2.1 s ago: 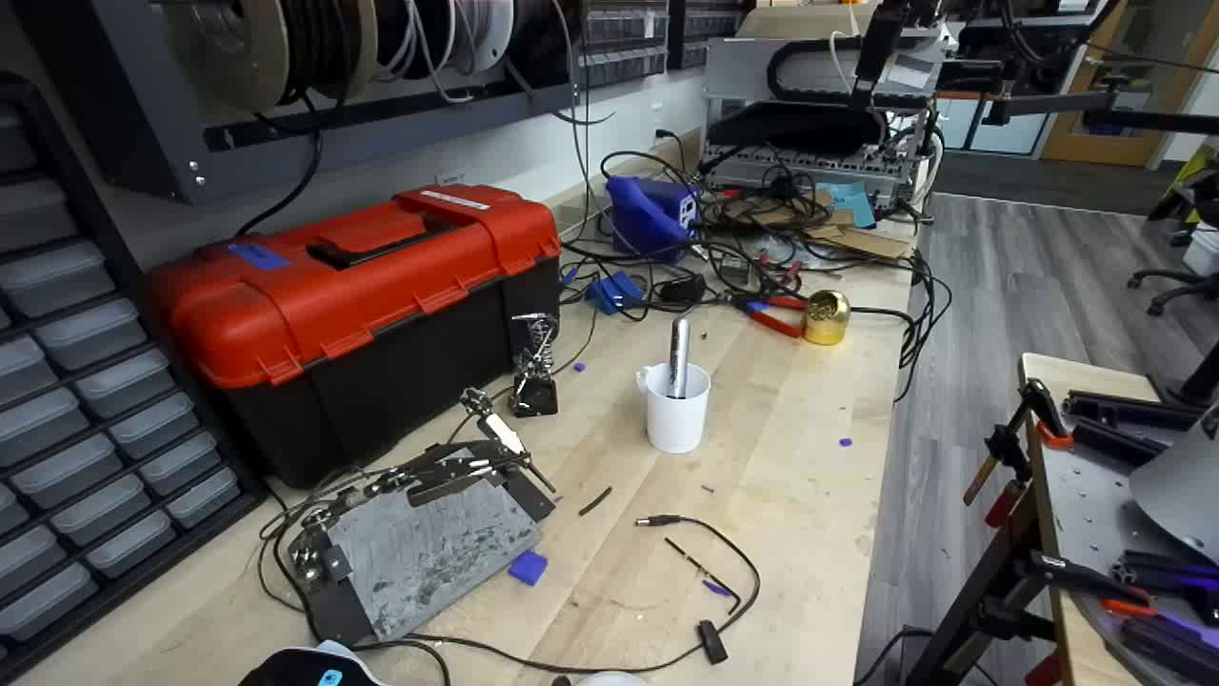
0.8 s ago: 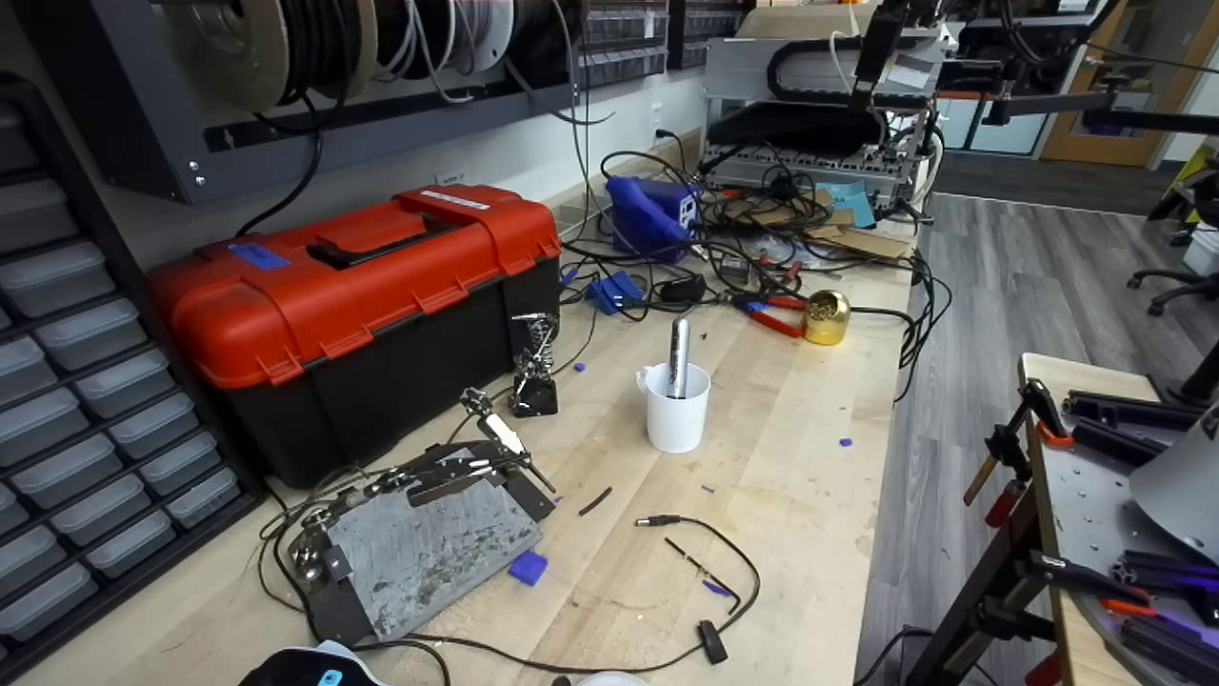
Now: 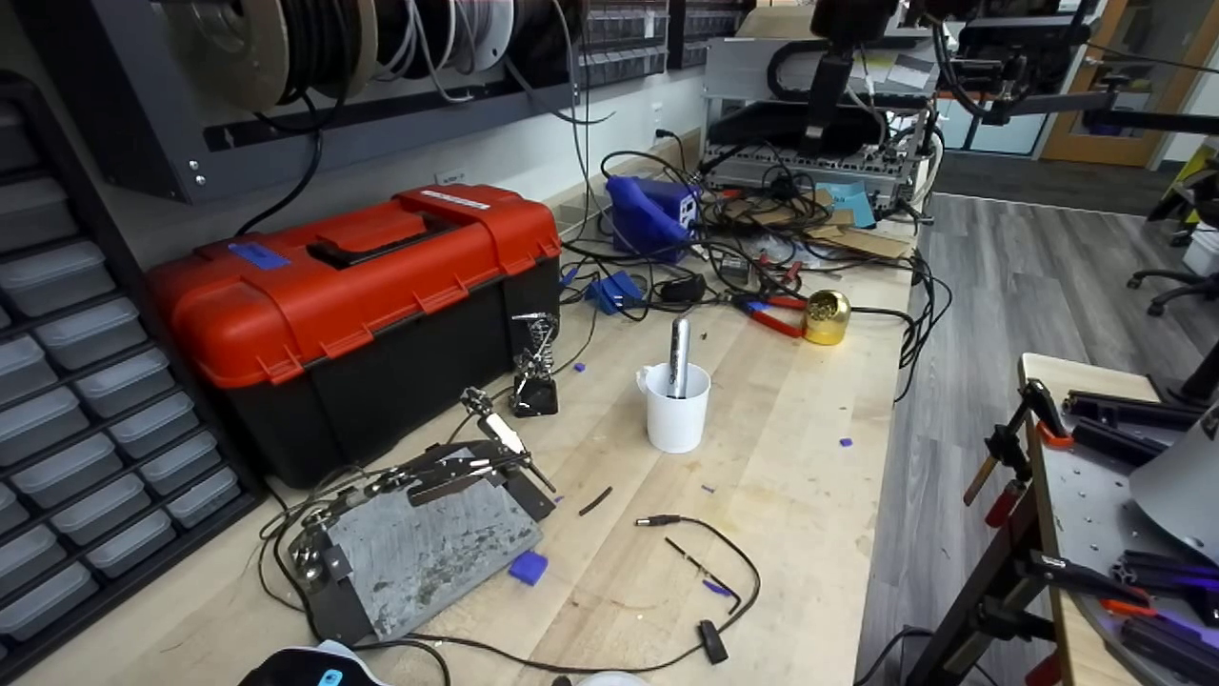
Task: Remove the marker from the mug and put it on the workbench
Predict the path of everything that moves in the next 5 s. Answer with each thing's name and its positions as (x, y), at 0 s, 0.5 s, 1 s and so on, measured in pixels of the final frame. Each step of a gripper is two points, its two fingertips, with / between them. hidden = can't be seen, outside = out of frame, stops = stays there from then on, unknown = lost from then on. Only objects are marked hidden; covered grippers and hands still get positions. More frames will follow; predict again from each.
gripper: (813, 135)/(805, 157) (770, 170)/(763, 191) (737, 189)/(735, 210) (716, 238)/(723, 259) (702, 268)/(715, 290) (681, 290)/(704, 314) (669, 308)/(693, 334) (668, 315)/(693, 340) (669, 314)/(694, 339) (672, 319)/(696, 343) (676, 334)/(688, 347)

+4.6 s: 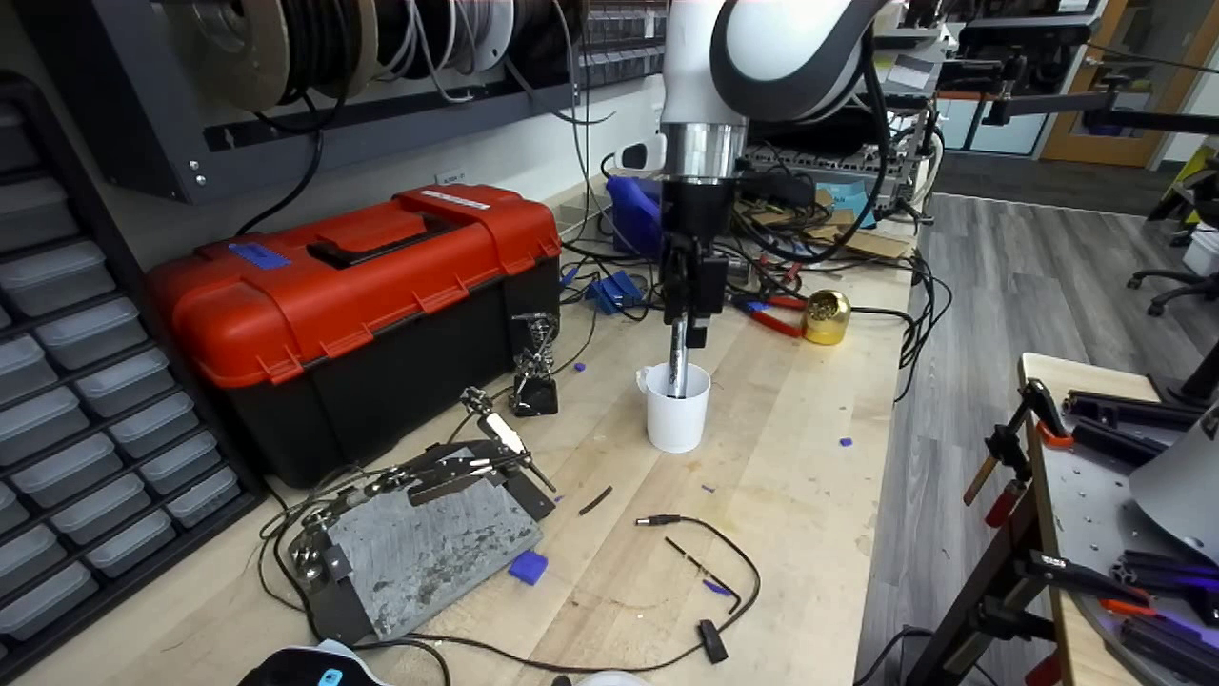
gray marker with black cap: (678, 375) (680, 375) (673, 363) (665, 349) (660, 330) (665, 296) (670, 262) (678, 245) (701, 265) (724, 299) (738, 330)
white mug: (674, 406) (674, 406) (664, 404) (654, 402) stops
gripper: (673, 322)/(695, 345) (677, 336)/(687, 347) (677, 342)/(684, 348) (675, 330)/(682, 336) (670, 291)/(678, 297) (664, 232)/(672, 238) (684, 207)/(689, 213) (691, 212)/(693, 219) (724, 235)/(725, 243) (749, 272)/(750, 280) (752, 282)/(753, 291)

